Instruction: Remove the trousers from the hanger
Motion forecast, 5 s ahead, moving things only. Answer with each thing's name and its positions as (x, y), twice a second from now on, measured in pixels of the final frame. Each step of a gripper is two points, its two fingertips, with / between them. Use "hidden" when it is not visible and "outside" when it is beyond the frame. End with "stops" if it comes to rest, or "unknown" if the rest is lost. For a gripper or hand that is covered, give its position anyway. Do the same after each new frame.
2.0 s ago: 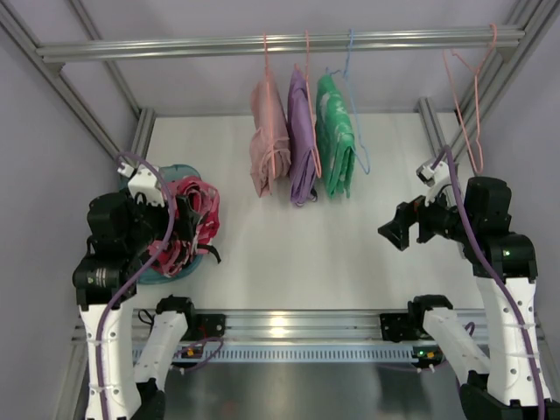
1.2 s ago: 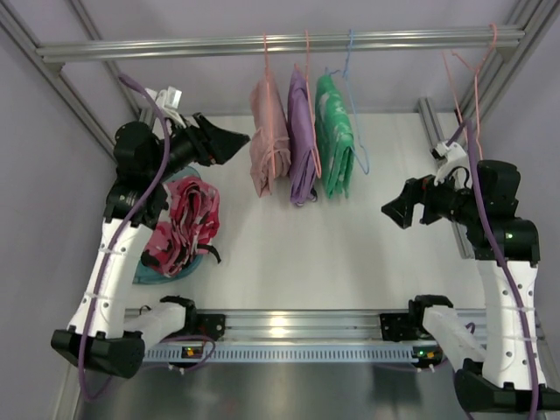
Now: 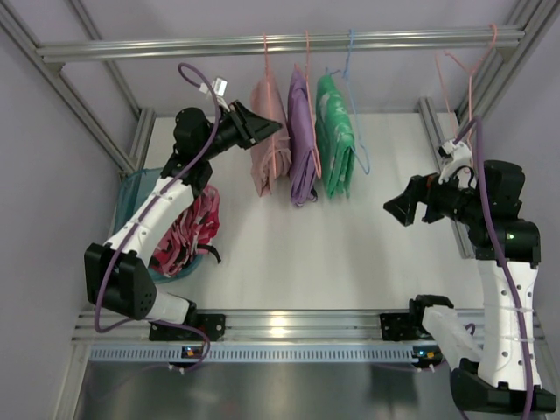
pale pink trousers: (270, 134) (272, 133) (267, 124) (257, 140) (254, 155) (249, 153) (250, 149) (244, 199) (258, 193) (269, 183) (274, 175)
pink wire hanger: (270, 112) (272, 109) (263, 98) (251, 130) (246, 146) (242, 147) (239, 147) (247, 179) (260, 170) (269, 156) (270, 151)
robot's left gripper: (280, 125)/(283, 124) (283, 119)/(284, 119) (276, 108)/(276, 108) (264, 142)/(264, 142) (258, 164)/(258, 163) (255, 165)/(255, 165) (255, 173)/(255, 173) (234, 185)/(247, 198) (224, 199)/(246, 230) (238, 210)/(254, 241) (261, 205)/(278, 236)
robot's right gripper: (386, 204)/(413, 197) (387, 202)/(414, 195) (386, 189)/(411, 180) (366, 153)/(385, 142) (294, 135)/(311, 122) (227, 155)/(242, 140) (224, 144)/(224, 144) (231, 175)/(231, 175) (248, 162)/(248, 162) (256, 142)/(256, 142) (255, 131)/(255, 131)

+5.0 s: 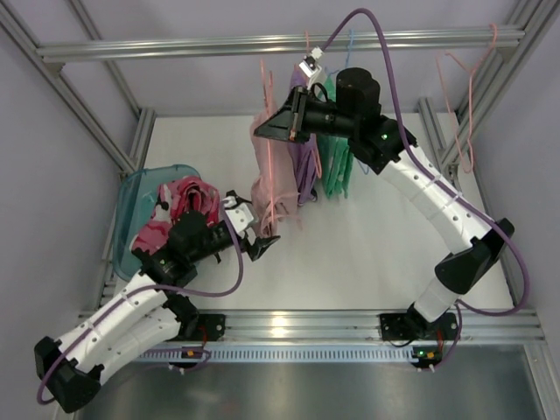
pale pink trousers: (274, 175) (274, 175) (269, 174) (239, 146) (192, 121) (97, 184) (101, 212) (140, 214) (162, 214) (164, 216) (162, 219)
pink wire hanger: (270, 150) (272, 150) (279, 159) (279, 160) (283, 180) (283, 183) (280, 182) (282, 183) (298, 190) (315, 202) (310, 219)
robot's left gripper: (262, 205)/(279, 236) (267, 203)/(274, 212) (257, 185)/(258, 186) (230, 143)/(231, 144) (163, 97)/(165, 97) (29, 148)/(31, 147) (53, 192)/(55, 190) (119, 179)/(121, 178) (156, 208)/(158, 208) (149, 204)/(181, 198) (191, 180)/(218, 206)
robot's right gripper: (255, 131)/(255, 131) (259, 131)/(259, 131) (266, 145)/(266, 145) (275, 158)/(275, 158) (281, 181)/(281, 181) (282, 188)/(282, 188) (280, 189)/(280, 189) (282, 190)/(282, 190) (297, 200)/(297, 200) (326, 216)/(326, 216) (319, 234)/(319, 234)

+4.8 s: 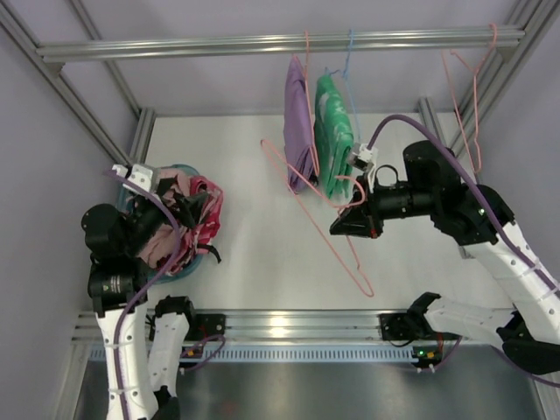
pink wire hanger: (322, 211) (296, 228) (268, 230) (257, 231) (257, 230) (260, 218) (262, 212) (271, 198) (302, 168) (382, 135) (449, 135)
robot's left gripper: (174, 179)/(206, 193) (196, 176)/(220, 209) (207, 173)/(223, 206) (247, 196)/(251, 215) (252, 210)/(252, 211) (250, 203)/(250, 204) (254, 195)/(254, 196) (245, 182)/(254, 208) (199, 148)/(230, 186) (190, 150)/(223, 175) (199, 153)/(230, 175)
robot's right gripper: (330, 229)/(330, 229) (301, 236)/(301, 236) (271, 234)/(271, 234) (253, 237)/(253, 237) (262, 231)/(264, 229) (302, 225)/(313, 204) (307, 231)/(312, 223) (308, 228)/(308, 228) (336, 203)/(336, 203) (412, 193)/(412, 193) (453, 209)/(453, 209)

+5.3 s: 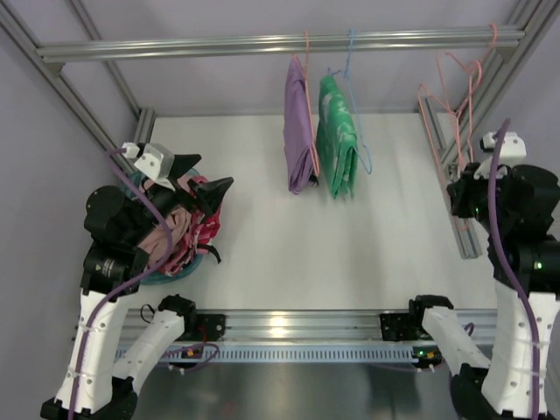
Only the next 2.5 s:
pink wire hanger: (450, 140) (445, 102) (442, 95) (437, 98) stops
robot's left gripper: (200, 155)/(231, 178) (196, 160)/(228, 184) (200, 167)/(230, 184) (201, 174)/(231, 188) (200, 183)/(229, 194) (179, 183)/(212, 190)
robot's right gripper: (452, 186)/(452, 186) (454, 128)/(454, 128) (446, 142)/(446, 142) (440, 150)/(471, 149) (434, 175)/(477, 169) (389, 200)/(415, 190)

